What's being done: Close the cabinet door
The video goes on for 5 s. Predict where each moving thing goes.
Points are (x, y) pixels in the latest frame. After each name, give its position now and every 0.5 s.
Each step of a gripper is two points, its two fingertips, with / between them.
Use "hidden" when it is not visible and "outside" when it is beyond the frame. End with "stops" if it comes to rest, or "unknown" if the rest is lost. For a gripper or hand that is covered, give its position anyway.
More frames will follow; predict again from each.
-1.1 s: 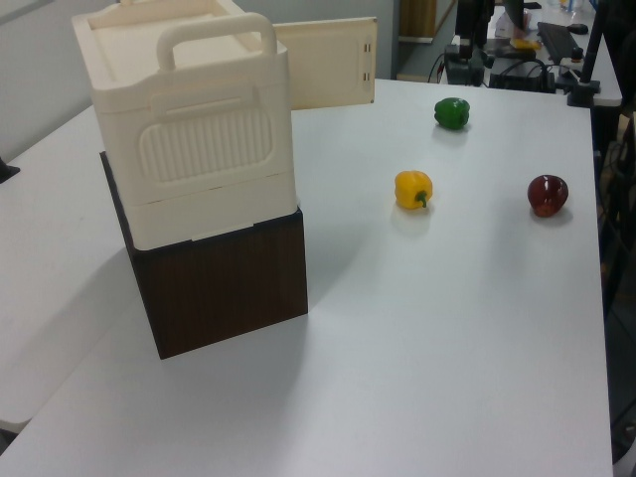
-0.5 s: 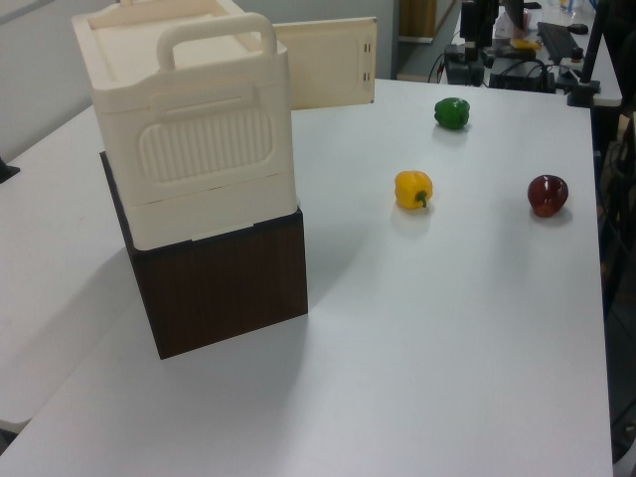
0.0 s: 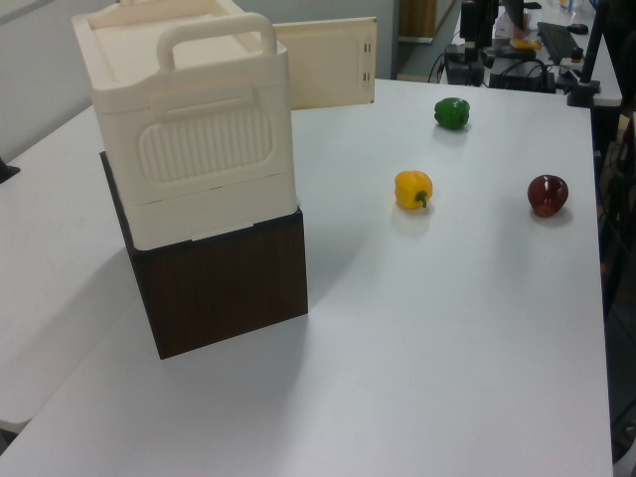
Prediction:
gripper: (489, 48)/(474, 62) (489, 48)/(474, 62) (490, 48)/(476, 63) (493, 49)/(479, 64) (492, 50)/(478, 64) (494, 55)/(483, 68) (497, 67)/(494, 71) (494, 70)/(494, 70) (472, 67)/(472, 67) (448, 50)/(448, 50) (430, 40)/(430, 40)

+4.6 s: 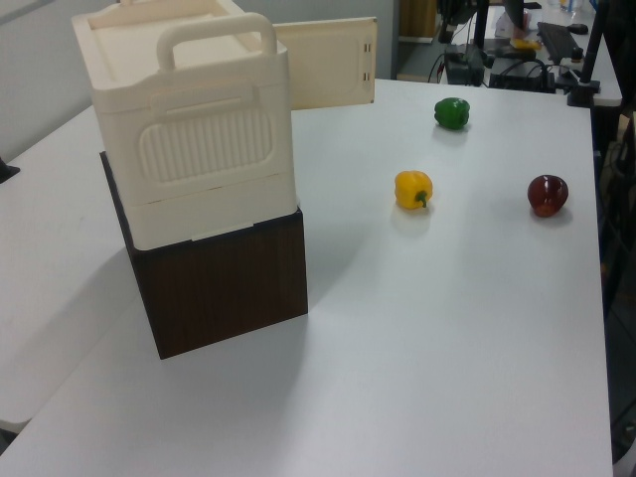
cream cabinet door: (307, 65) (307, 65) (307, 65) (308, 66) (308, 68) (306, 77) (285, 92) hidden hidden hidden hidden
gripper: (447, 44)/(447, 45) (420, 43)/(421, 43) (388, 38)/(389, 39) (354, 60)/(354, 60) (338, 66)/(338, 66) (324, 73)/(324, 73) (305, 101)/(306, 101) (293, 121)/(294, 121) (300, 123)/(301, 124) (374, 107)/(374, 107) (455, 72)/(452, 78)

